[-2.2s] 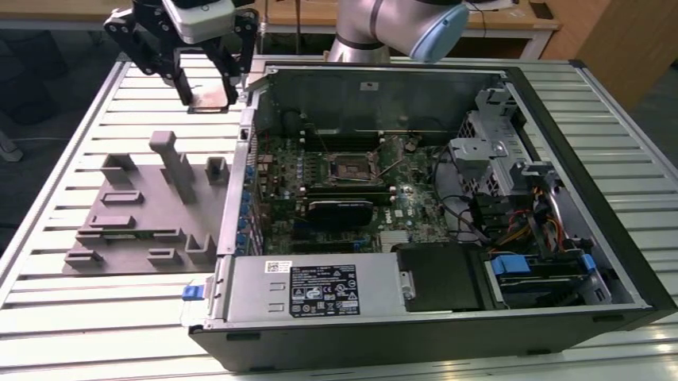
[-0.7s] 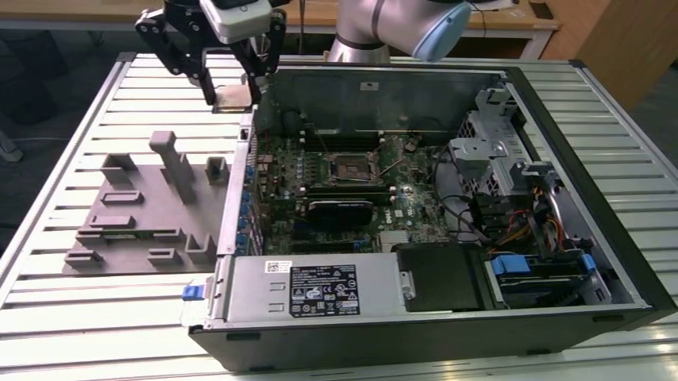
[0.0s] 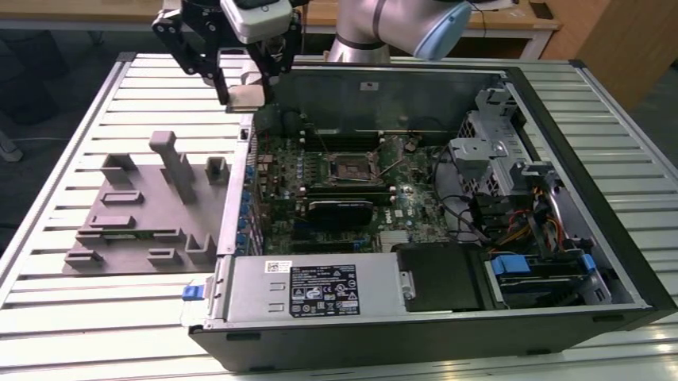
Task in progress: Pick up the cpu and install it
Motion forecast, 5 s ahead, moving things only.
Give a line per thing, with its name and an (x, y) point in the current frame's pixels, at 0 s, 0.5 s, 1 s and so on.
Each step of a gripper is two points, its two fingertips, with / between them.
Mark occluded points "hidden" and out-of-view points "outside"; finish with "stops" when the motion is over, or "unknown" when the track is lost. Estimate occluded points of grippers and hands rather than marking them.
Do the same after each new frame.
square silver CPU: (246, 98) (252, 98) (259, 98) (264, 99) (270, 100) (276, 103) (282, 106) (288, 109) (294, 113) (301, 115) (309, 117)
gripper: (267, 100)/(229, 100) (273, 99)/(235, 100) (279, 99)/(242, 100) (285, 99)/(247, 100) (289, 101)/(252, 101) (295, 104)/(258, 105) (300, 108)/(264, 108) (305, 112)/(269, 112) (312, 115)/(276, 115) (319, 117)/(284, 118) (326, 119)/(292, 120)

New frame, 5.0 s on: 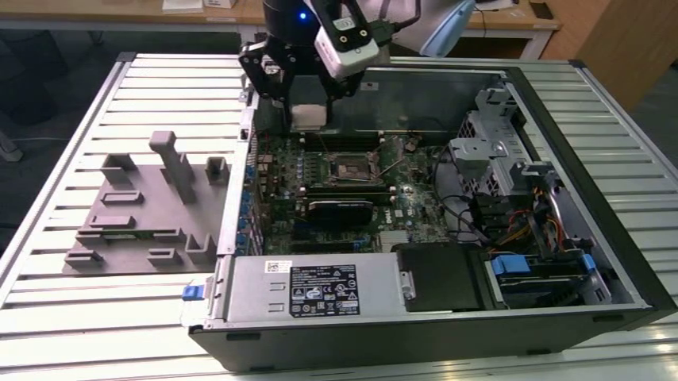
square silver CPU: (309, 117) (316, 119) (324, 120) (332, 121) (339, 123) (345, 124) (349, 127) (352, 130) (355, 132) stops
gripper: (326, 119)/(292, 120) (334, 120)/(300, 121) (341, 122)/(307, 123) (348, 123)/(315, 124) (355, 125)/(322, 125) (362, 126)/(330, 126) (365, 128)/(333, 128) (367, 130)/(335, 131) (369, 133)/(338, 133) (371, 135)/(341, 136) (371, 138)/(342, 138)

